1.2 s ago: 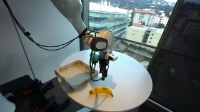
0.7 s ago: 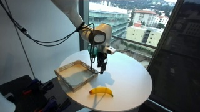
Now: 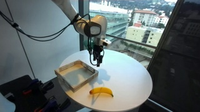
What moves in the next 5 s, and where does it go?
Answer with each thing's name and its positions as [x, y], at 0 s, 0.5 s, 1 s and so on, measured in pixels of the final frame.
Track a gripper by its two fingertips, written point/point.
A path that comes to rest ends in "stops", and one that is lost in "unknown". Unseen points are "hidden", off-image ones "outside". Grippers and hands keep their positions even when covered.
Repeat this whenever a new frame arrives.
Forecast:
gripper: [98, 67]/[95, 61] [95, 63]/[91, 58] [92, 59]/[88, 55] [87, 55]/[83, 51] [83, 51]/[79, 47] [81, 48]/[77, 44] [80, 45]/[76, 42] [79, 43]/[73, 39] [76, 41]/[71, 37] [73, 39]/[68, 35] [71, 37]/[65, 34]

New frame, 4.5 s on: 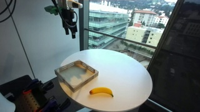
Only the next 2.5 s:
gripper: [73, 39]/[68, 35] [71, 37]/[65, 34] [69, 36]/[63, 33] [67, 35]/[61, 32] stops

